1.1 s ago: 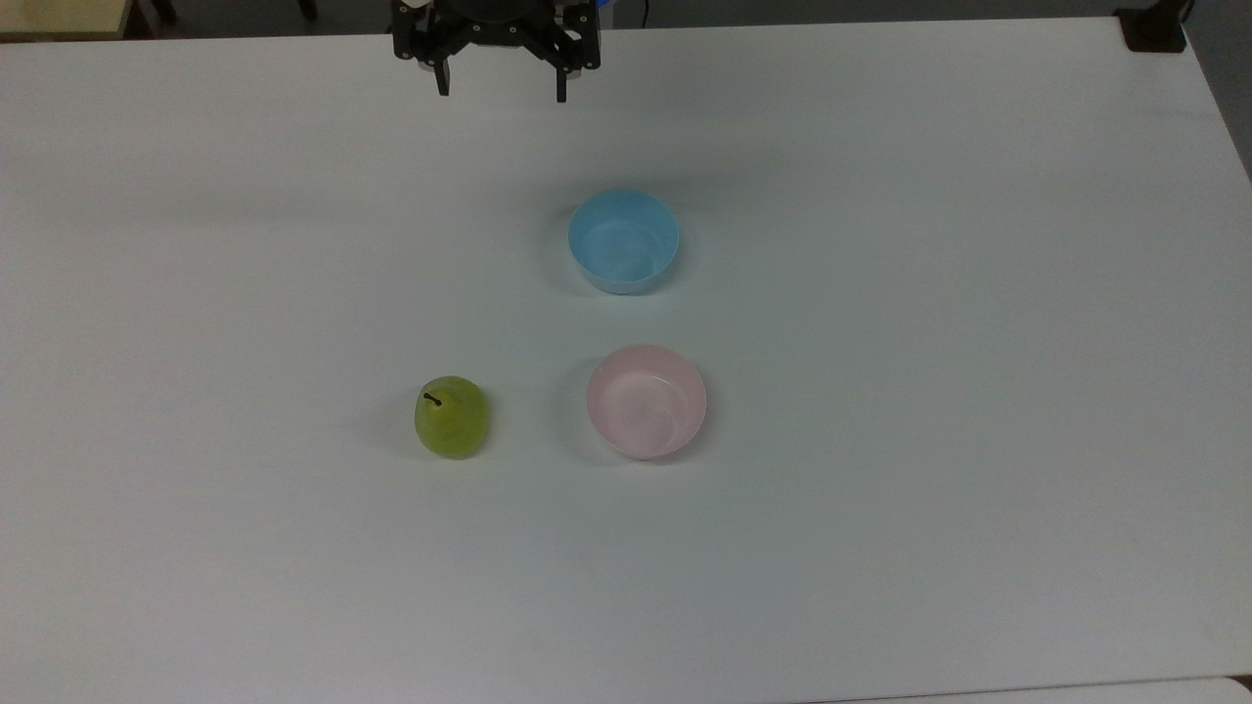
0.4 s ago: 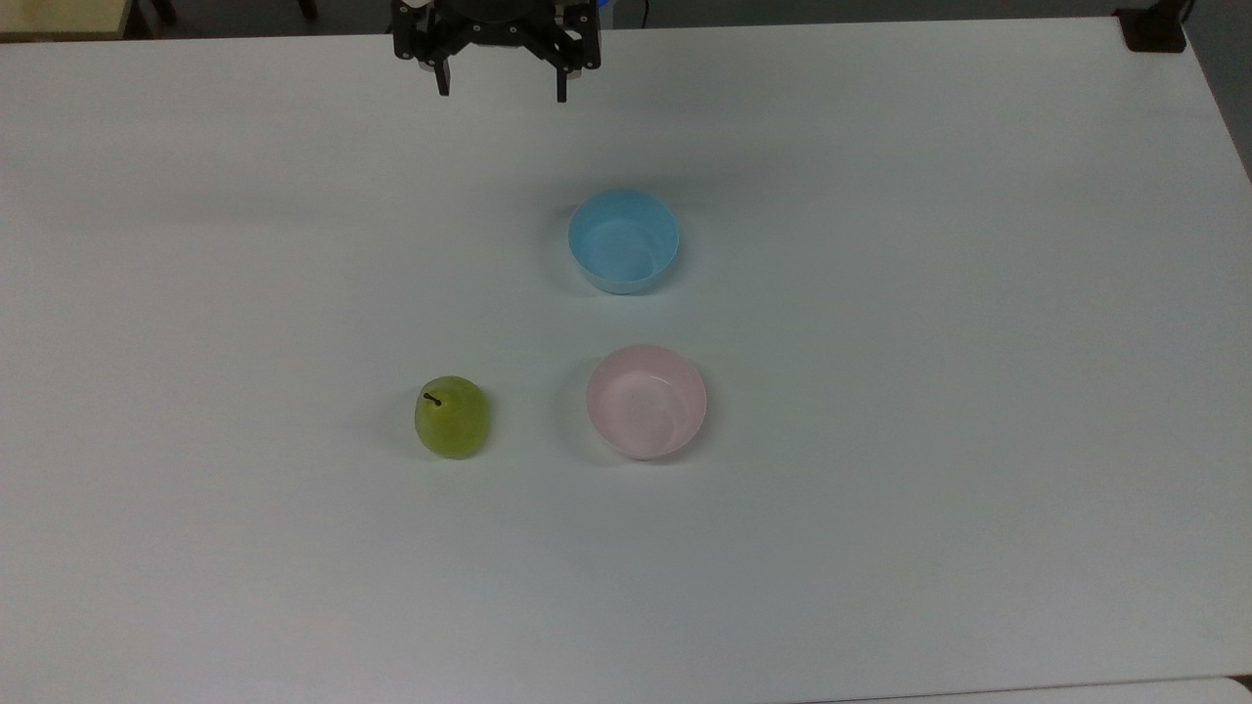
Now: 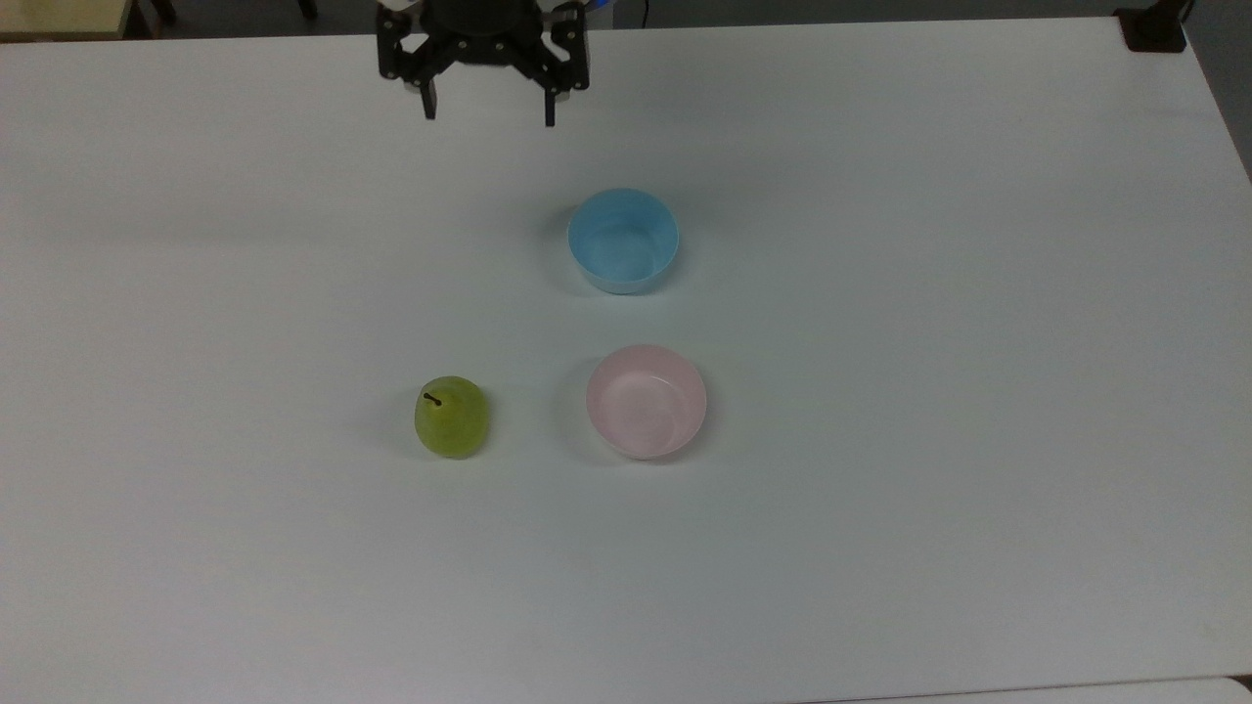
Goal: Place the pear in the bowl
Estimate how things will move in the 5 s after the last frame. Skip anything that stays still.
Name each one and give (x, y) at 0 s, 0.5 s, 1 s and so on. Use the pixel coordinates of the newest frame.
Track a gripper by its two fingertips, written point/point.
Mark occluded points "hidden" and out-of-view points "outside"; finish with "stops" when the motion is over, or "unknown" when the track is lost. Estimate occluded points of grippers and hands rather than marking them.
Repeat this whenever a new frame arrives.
green pear: (452, 417) (452, 417) (452, 417) (452, 417) (452, 417) (452, 417) (451, 393) (539, 352) (625, 362) (636, 392) (638, 397)
gripper: (435, 115)/(542, 122) (380, 225)/(485, 234) (395, 329)/(491, 335) (407, 390)/(498, 395) (412, 411)/(500, 415) (423, 419)/(486, 421) (409, 391)/(477, 394) (509, 350)/(578, 354) (598, 363)/(664, 365) (605, 390)/(669, 392) (602, 392)/(674, 394)

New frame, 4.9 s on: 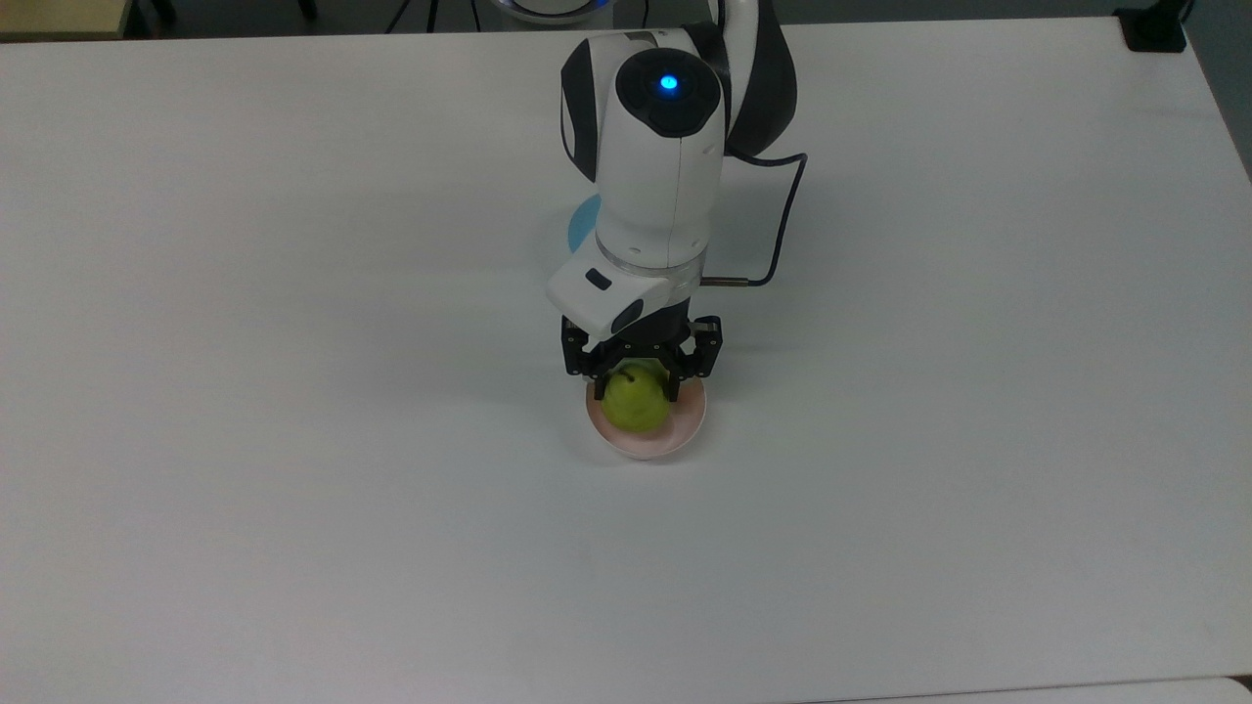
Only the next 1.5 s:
gripper: (603, 393)/(672, 395) (591, 385)/(683, 388) (539, 261)/(640, 271) (482, 122)/(588, 130)

